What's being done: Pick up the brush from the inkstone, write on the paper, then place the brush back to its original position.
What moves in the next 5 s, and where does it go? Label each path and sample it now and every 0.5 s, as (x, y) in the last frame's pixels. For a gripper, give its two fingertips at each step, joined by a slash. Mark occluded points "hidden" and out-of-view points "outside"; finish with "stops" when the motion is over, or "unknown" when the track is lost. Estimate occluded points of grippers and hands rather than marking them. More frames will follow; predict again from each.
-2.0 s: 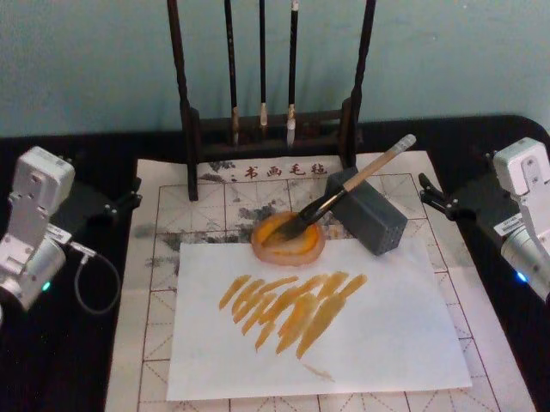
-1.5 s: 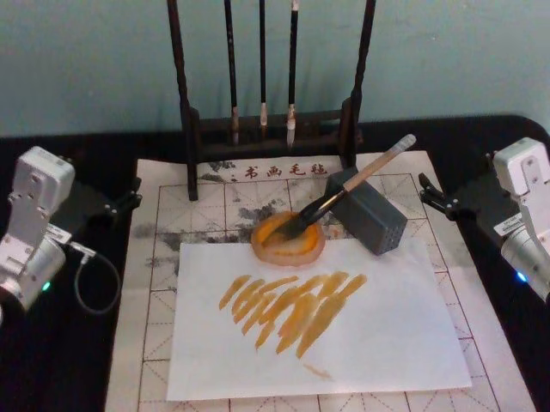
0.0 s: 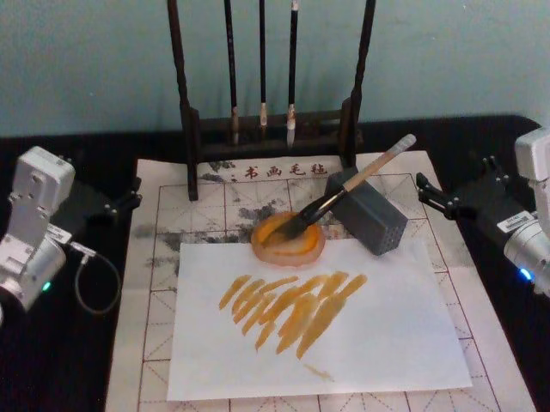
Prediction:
robot's right gripper: (420, 175)/(469, 153) (400, 177)/(441, 171) (385, 164)/(413, 174) (372, 151)/(397, 167) (368, 143)/(392, 160) (364, 148)/(387, 167) (364, 147)/(387, 166) (365, 146)/(387, 165) (365, 147)/(387, 165) (367, 149)/(384, 163) (373, 155)/(379, 159)

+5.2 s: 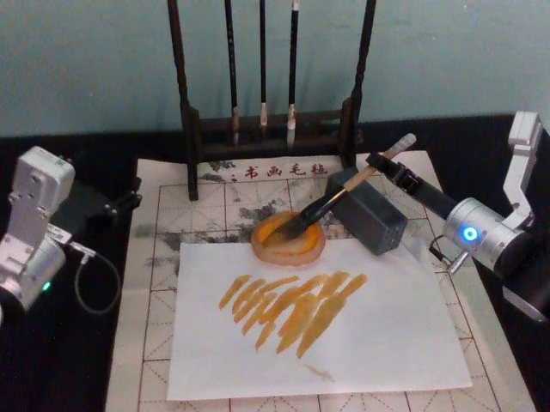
large calligraphy brush with wooden handle: (337, 194) (338, 193) (339, 192) (340, 188) (342, 180) (342, 171) (341, 170) (333, 179) (315, 187) (300, 197) (295, 203)
robot's right gripper: (374, 155)/(379, 159) (374, 155)/(379, 159) (377, 153)/(381, 157) (378, 146)/(383, 150) (380, 135)/(384, 140) (375, 119)/(380, 122) (366, 115)/(372, 116) (351, 122)/(358, 122) (330, 129)/(336, 128) (312, 141)/(319, 138) (306, 146)/(313, 142)

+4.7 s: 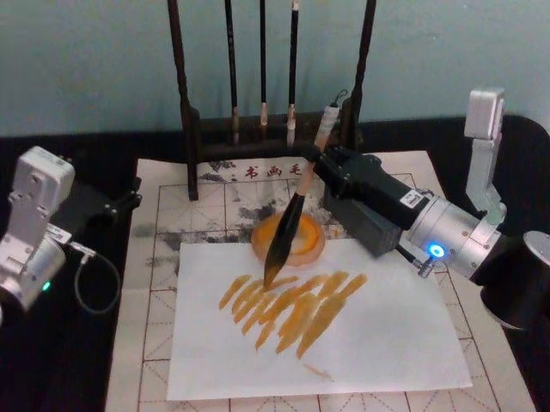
large calligraphy brush with wooden handle: (297, 200) (293, 204) (283, 213) (280, 230) (278, 249) (277, 262) (278, 263) (282, 258) (287, 250) (293, 239) (300, 229)
robot's right gripper: (309, 144)/(316, 141) (305, 146)/(311, 143) (294, 151)/(300, 148) (290, 165)/(295, 163) (284, 185)/(288, 182) (280, 197)/(285, 194) (284, 197)/(289, 194) (288, 194)/(293, 191) (293, 187)/(299, 184) (299, 179)/(305, 176) (307, 170)/(313, 167)

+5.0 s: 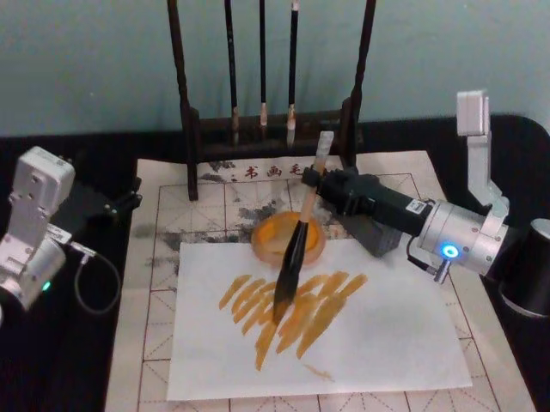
large calligraphy brush with wooden handle: (300, 229) (310, 209) (315, 196) (319, 180) (325, 176) (330, 173) (334, 176) (336, 179) (338, 181) (339, 182) (340, 185)
robot's right gripper: (307, 170)/(313, 167) (320, 151)/(326, 148) (330, 137)/(335, 136) (339, 123)/(345, 124) (350, 116)/(357, 119) (360, 123)/(367, 126) (365, 127)/(372, 131) (370, 133)/(377, 138) (374, 139)/(380, 143) (373, 138)/(380, 143) (368, 134)/(383, 145)

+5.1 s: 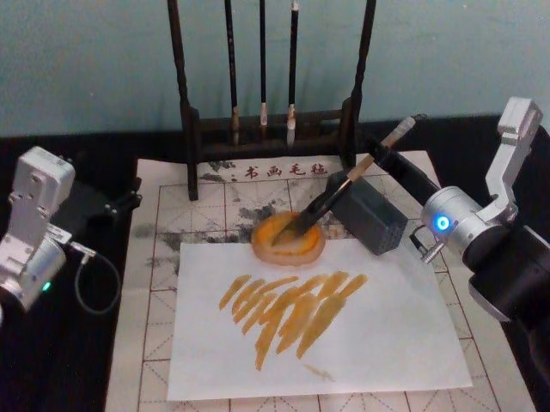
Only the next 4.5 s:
robot's right gripper: (366, 133)/(384, 145) (360, 129)/(391, 150) (360, 129)/(391, 150) (377, 129)/(410, 148) (403, 139)/(440, 148) (403, 172)/(445, 167) (406, 168)/(448, 164) stops

